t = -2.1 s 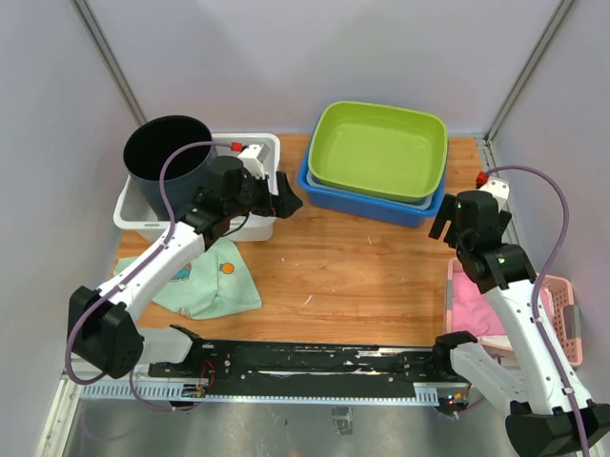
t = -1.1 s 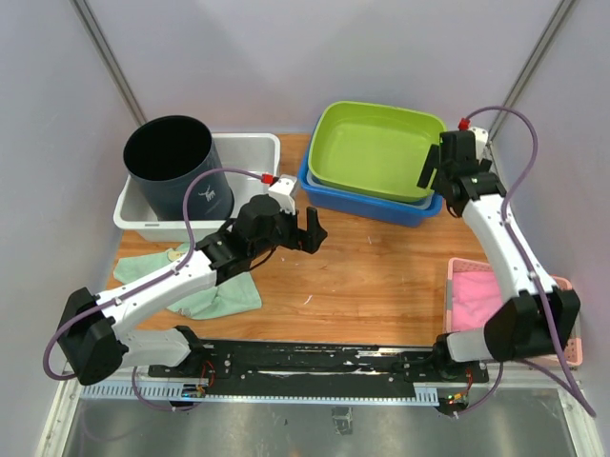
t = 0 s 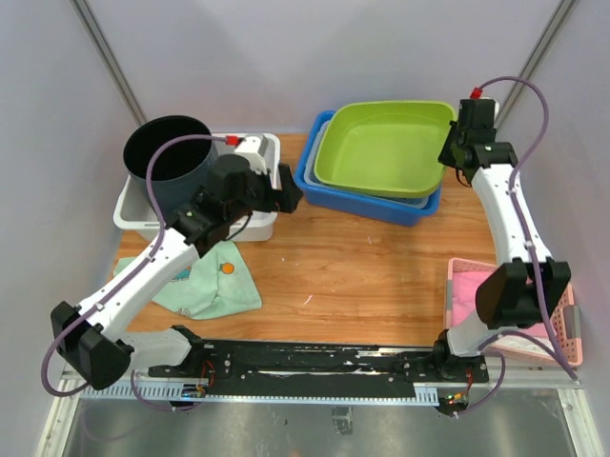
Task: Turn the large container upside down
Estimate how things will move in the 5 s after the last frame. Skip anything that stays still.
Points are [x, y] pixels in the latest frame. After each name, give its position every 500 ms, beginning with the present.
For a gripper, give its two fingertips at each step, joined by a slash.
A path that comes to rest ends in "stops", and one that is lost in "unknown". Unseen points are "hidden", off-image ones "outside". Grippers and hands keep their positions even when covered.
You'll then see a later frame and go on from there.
green plastic tub: [384, 149] [401, 149] [376, 218] [358, 266] [336, 288] [336, 288] [336, 288] [336, 282] [336, 270] [301, 249] [292, 241]
robot's left gripper: [270, 189]/[302, 192] [280, 170]/[310, 174] [290, 187]/[315, 192] [274, 221]/[303, 225] [269, 228]/[299, 231] [218, 210]/[253, 203] [188, 200]/[223, 184] [192, 208]/[226, 193] [199, 207]/[233, 192] [195, 176]/[229, 162] [192, 156]/[227, 143]
robot's right gripper: [446, 157]/[448, 158] [457, 164]/[458, 164] [444, 216]/[445, 217] [420, 239]/[422, 239] [406, 255]/[426, 265] [336, 264]/[363, 257] [262, 291]/[286, 280] [259, 298]/[279, 290] [269, 287]/[271, 287] [259, 243]/[261, 243] [277, 218]/[278, 219]

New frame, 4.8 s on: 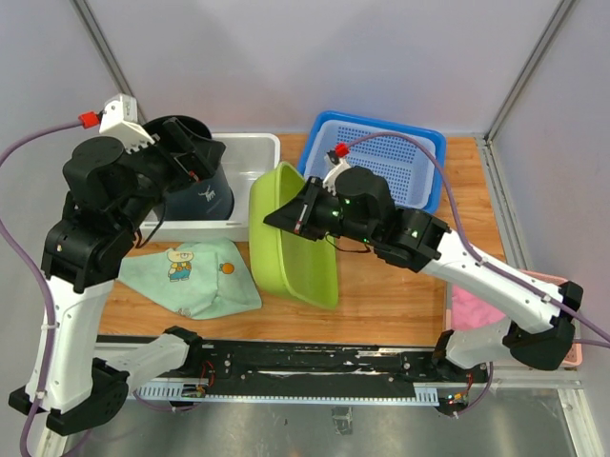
green plastic tub: [291, 238] [294, 247] [296, 256] [309, 260] [321, 271] [323, 276] [330, 282] stops
white perforated basket: [370, 165] [370, 165] [370, 165] [370, 165] [370, 165] [370, 165] [370, 165] [370, 165] [371, 164] [399, 159] [432, 152]
robot's left gripper: [187, 155]/[221, 142] [212, 167]/[246, 157] [222, 170]/[256, 161] [238, 182]/[269, 174] [249, 217]/[278, 210] [286, 222]/[318, 226] [300, 252]/[331, 261] [300, 249]/[331, 259] [297, 235]/[329, 245] [297, 214]/[331, 223] [286, 186]/[321, 191]
robot's right gripper: [267, 219]/[268, 220] [299, 211]/[300, 213] [300, 212]/[300, 214] [346, 230]/[345, 232] [384, 244]/[401, 257] [423, 236]/[449, 246] [422, 188]/[436, 192] [415, 198]/[430, 204] [425, 203]/[428, 205] [439, 163]/[442, 164] [461, 154]/[463, 155]

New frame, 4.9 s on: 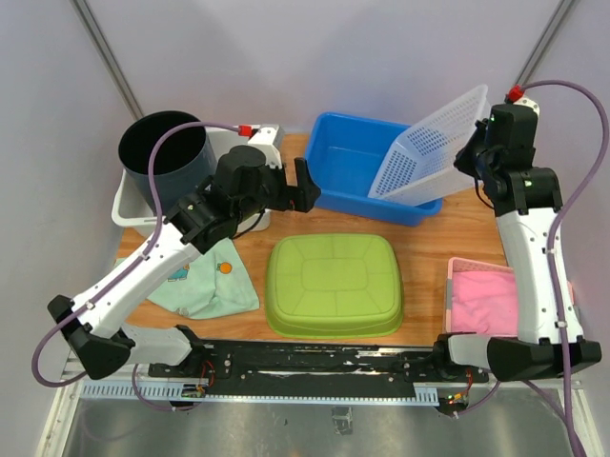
white perforated basket: [430, 153] [445, 143] [424, 140] [412, 139] [404, 139] [407, 138] [397, 139] [364, 105] [323, 138] [311, 166] [294, 190]
robot's left gripper: [284, 185]/[319, 189] [300, 185]/[332, 192] [329, 176]/[355, 195] [361, 173]/[375, 209] [379, 175]/[385, 205] [382, 182]/[382, 186] [376, 170]/[378, 173] [346, 111]/[349, 113] [289, 136]/[290, 137] [284, 146]/[283, 146] [255, 179]/[255, 178]
robot's right gripper: [460, 154]/[463, 156] [469, 148]/[472, 150] [456, 144]/[458, 145] [442, 148]/[444, 149] [433, 156]/[434, 157] [428, 154]/[430, 155] [452, 142]/[480, 153] [458, 144]/[493, 147] [408, 148]/[416, 149] [405, 156]/[410, 159] [412, 168]/[419, 176]

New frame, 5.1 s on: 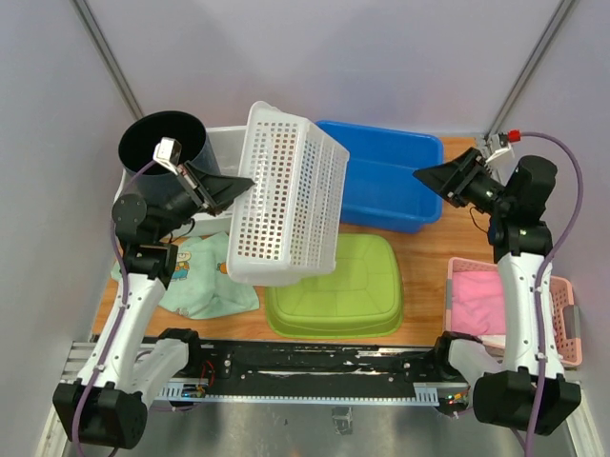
green plastic tub: [334, 285] [334, 285] [334, 285] [334, 285] [334, 285] [334, 285] [337, 284] [370, 278] stops
white perforated basket: [287, 195] [278, 173] [266, 181] [266, 196] [260, 170] [235, 118] [218, 114] [228, 127] [253, 176] [264, 230] [270, 279]
robot's left gripper: [252, 180]/[252, 178] [245, 155]/[244, 154] [230, 160]/[230, 158] [236, 178]/[236, 176] [226, 151]/[225, 149] [192, 104]/[191, 102] [180, 99]/[180, 97] [191, 107]/[190, 105] [226, 163]/[226, 161] [234, 210]/[233, 208] [233, 251]/[232, 249]
robot's right gripper: [415, 172]/[424, 180] [379, 202]/[405, 201] [363, 209]/[386, 199] [370, 201]/[393, 197] [353, 229]/[378, 223] [286, 291]/[301, 276] [247, 309]/[256, 295] [299, 309]/[308, 296] [321, 292]/[340, 272] [376, 240]/[405, 235] [373, 239]/[400, 237]

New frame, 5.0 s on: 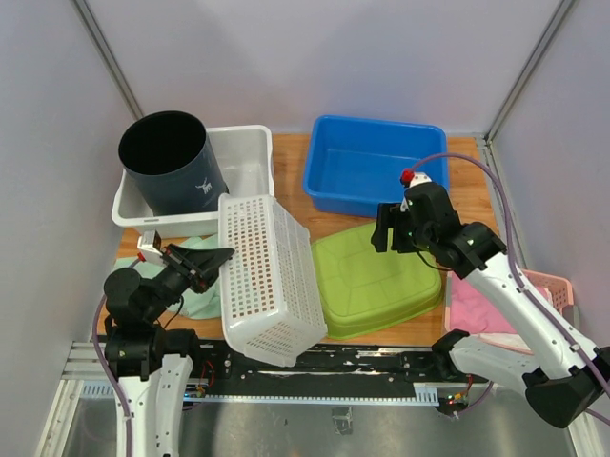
white perforated basket: [270, 279] [275, 276] [265, 290] [256, 304] [254, 307] [233, 298] [226, 290] [225, 284] [224, 277] stops
white plastic bin: [196, 182] [198, 180] [198, 180] [198, 180] [198, 180] [199, 178] [199, 176] [198, 172] [196, 167] stops
dark grey bucket: [173, 164] [173, 162] [173, 162] [173, 162] [173, 162] [173, 160] [173, 158] [172, 155] [170, 151] stops
mint green cloth: [191, 278] [191, 278] [191, 278] [191, 278] [191, 278] [181, 280] [177, 281] stops
robot's left gripper: [233, 250]/[232, 248] [237, 256]/[237, 254] [201, 269]/[211, 237] [178, 243]/[198, 213] [175, 213]/[197, 186] [176, 206]/[198, 181] [179, 202]/[202, 177] [182, 200]/[204, 176] [187, 198]/[209, 175] [223, 190]/[248, 176] [230, 175]/[260, 165]
robot's right gripper: [374, 239]/[401, 237] [359, 247]/[383, 245] [318, 282]/[335, 274] [310, 330]/[321, 307] [283, 343]/[297, 310] [265, 320]/[285, 292] [279, 287]/[306, 269] [276, 307]/[298, 287] [275, 289]/[298, 273] [317, 210]/[346, 200] [308, 157]/[337, 157]

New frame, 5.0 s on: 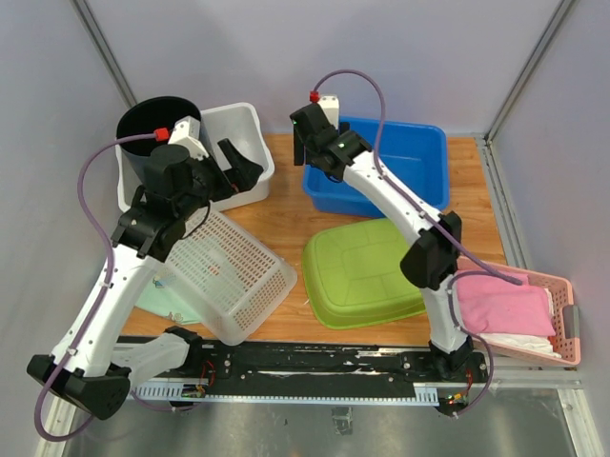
large blue tub: [376, 169] [376, 169] [368, 161] [361, 149] [384, 145] [406, 141] [334, 118] [327, 122] [351, 158] [362, 174] [361, 171]
robot's left gripper: [230, 176]/[260, 166] [217, 188]/[247, 177] [217, 188]/[247, 177] [214, 184]/[245, 176] [224, 185]/[254, 178] [248, 186]/[275, 182] [240, 187]/[270, 182] [238, 186]/[267, 179] [242, 183]/[271, 177] [244, 184]/[273, 178] [248, 185]/[277, 179]
robot's right gripper: [306, 156]/[335, 156] [303, 174]/[316, 175] [307, 172]/[312, 172] [325, 123]/[329, 125] [396, 129]/[397, 133] [419, 131]/[419, 135] [349, 100]/[348, 104] [363, 95]/[360, 100] [433, 158]/[431, 162] [431, 185]/[437, 207] [433, 217]/[451, 234]

